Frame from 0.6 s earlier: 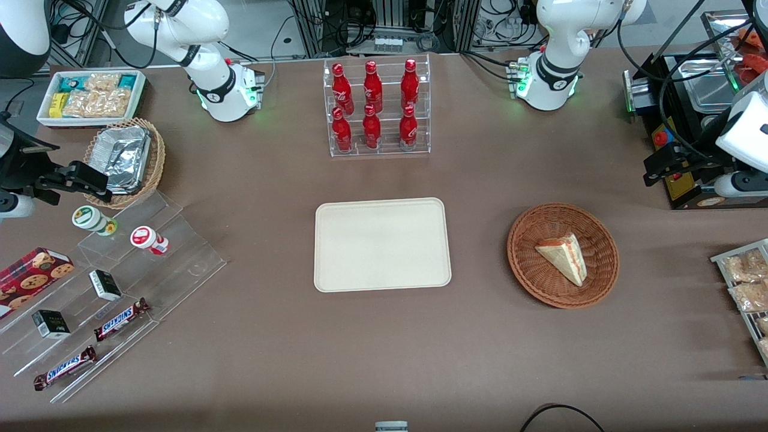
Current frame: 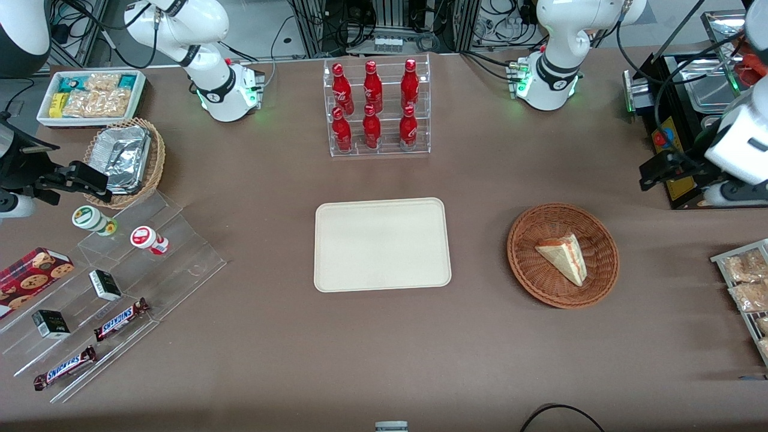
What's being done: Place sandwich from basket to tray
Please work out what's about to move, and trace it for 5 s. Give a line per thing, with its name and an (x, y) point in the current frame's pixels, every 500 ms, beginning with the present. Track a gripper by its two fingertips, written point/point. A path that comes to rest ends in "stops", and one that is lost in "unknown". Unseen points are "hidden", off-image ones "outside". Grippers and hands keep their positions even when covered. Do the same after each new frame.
triangular sandwich: (564, 257) (564, 257) (564, 257) (564, 257) (564, 257) (564, 256) (563, 253) (553, 250) (497, 248) (442, 246) (393, 243)
right gripper: (643, 188)/(642, 173) (610, 221)/(607, 209) (584, 247)/(579, 238) (576, 252)/(570, 242) (569, 257)/(561, 247) (563, 259)/(554, 249) (563, 253)/(554, 243) (553, 247)/(545, 238) (500, 248)/(489, 242) (447, 248)/(434, 245) (400, 248)/(386, 248)

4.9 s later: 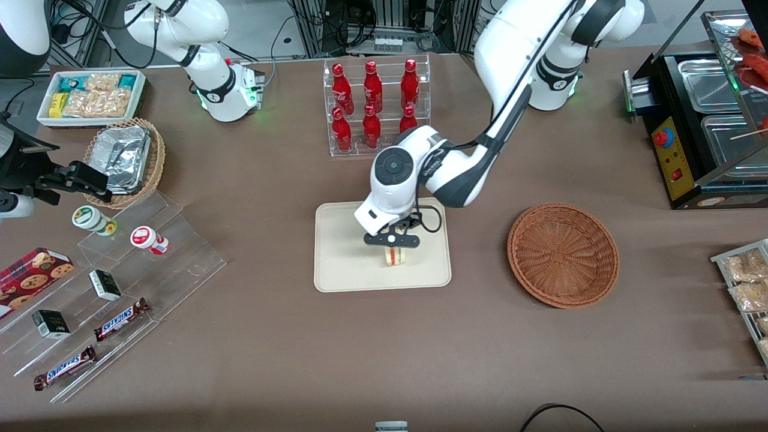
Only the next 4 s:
right gripper: (401, 248)/(386, 248) (395, 248)/(381, 248) (390, 247)/(375, 247) (389, 243)/(373, 243) (411, 229)/(392, 228) (481, 209)/(467, 203) (551, 189)/(543, 177) (605, 175)/(601, 160) (640, 168)/(638, 152)

